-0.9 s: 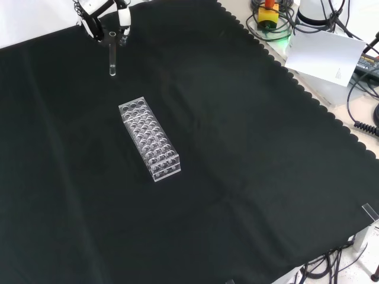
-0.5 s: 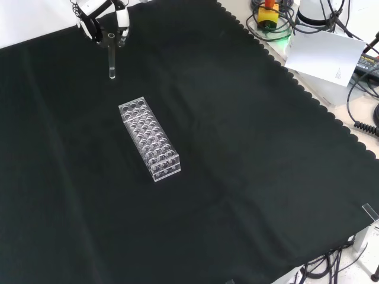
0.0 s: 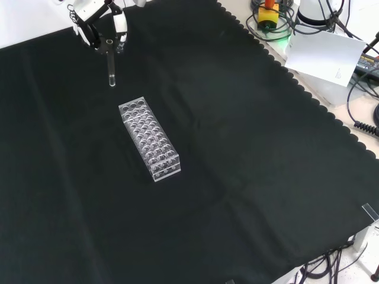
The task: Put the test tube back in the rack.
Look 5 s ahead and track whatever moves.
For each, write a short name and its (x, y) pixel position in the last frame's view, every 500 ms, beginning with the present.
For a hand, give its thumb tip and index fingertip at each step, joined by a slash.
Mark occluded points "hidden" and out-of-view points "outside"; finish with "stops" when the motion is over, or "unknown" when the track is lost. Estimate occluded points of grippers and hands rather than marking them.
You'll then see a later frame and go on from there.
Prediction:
clear glass test tube: (111, 63) (114, 70) (119, 77) (120, 81) (121, 84) (122, 88) (122, 90) (123, 91) (124, 94) (126, 99) (129, 103)
white and black robot hand: (118, 51)/(104, 52) (121, 57)/(105, 59) (125, 64)/(110, 67) (125, 68)/(111, 71) (126, 72)/(111, 76) (126, 76)/(111, 80) (127, 78)/(112, 81) (128, 80)/(113, 82) (129, 83)/(115, 85) (131, 88)/(117, 91) (133, 93)/(119, 96)

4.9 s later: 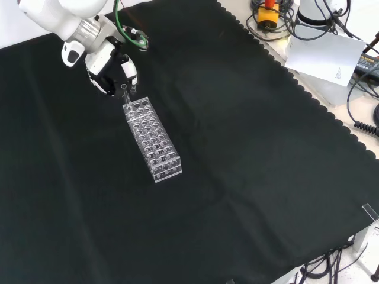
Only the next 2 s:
clear glass test tube: (128, 102) (131, 105) (134, 106) stops
white and black robot hand: (132, 92)/(118, 95) (135, 95)/(122, 97) (139, 97)/(125, 100) (141, 99)/(127, 103) (138, 96)/(109, 107)

